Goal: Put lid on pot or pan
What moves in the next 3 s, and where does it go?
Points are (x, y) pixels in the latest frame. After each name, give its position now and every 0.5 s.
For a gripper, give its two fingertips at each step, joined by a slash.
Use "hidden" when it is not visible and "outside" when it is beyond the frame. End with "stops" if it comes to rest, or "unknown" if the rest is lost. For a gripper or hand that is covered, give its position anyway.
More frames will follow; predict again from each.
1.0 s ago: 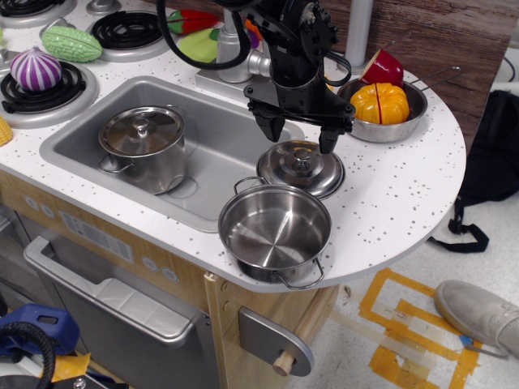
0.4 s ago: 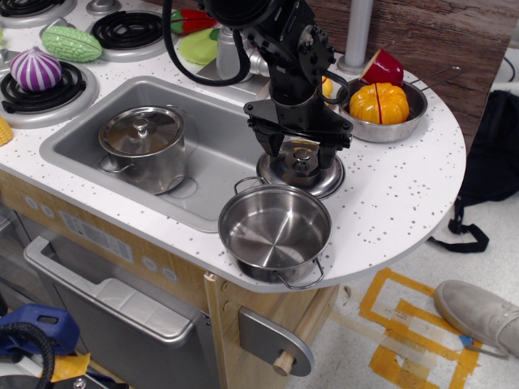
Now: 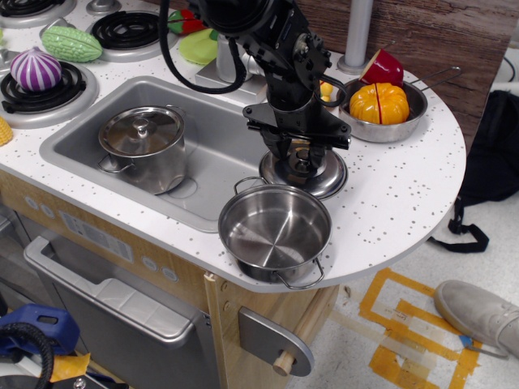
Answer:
steel lid with knob: (303, 169) (300, 169) (305, 135) (303, 129) (284, 185) (282, 196) (284, 215)
black robot gripper: (281, 159)/(315, 167) (289, 161)/(311, 166) (295, 127)/(315, 130) (295, 120)/(317, 123) (273, 178)/(298, 180) (270, 190)/(296, 190) (270, 210)/(298, 211)

